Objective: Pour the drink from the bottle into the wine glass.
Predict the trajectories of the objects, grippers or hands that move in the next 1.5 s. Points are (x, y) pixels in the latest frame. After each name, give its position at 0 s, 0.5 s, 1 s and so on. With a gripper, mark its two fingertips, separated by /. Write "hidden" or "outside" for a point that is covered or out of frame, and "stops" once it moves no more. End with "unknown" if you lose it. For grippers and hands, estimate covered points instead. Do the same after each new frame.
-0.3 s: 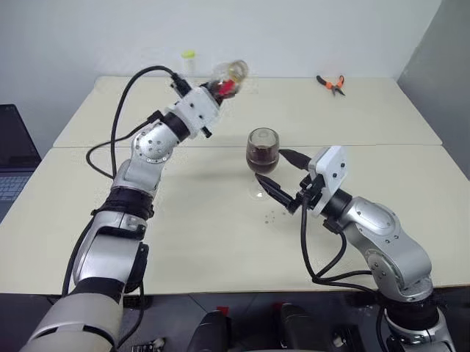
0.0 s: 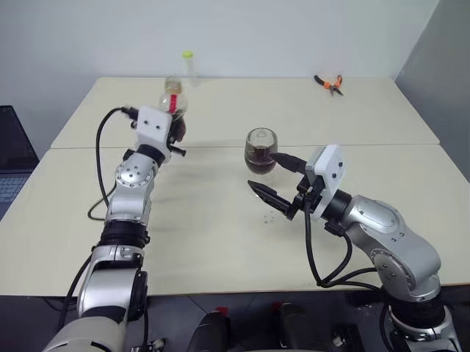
plastic cola bottle with red label: (173, 114) (154, 150) stops
left gripper: (159, 122)/(182, 126) (144, 157)/(167, 157) (135, 153)/(169, 150) (129, 172)/(169, 168)
right gripper: (248, 180)/(269, 154) (238, 194)/(255, 164) (229, 193)/(245, 162) (250, 197)/(266, 169)

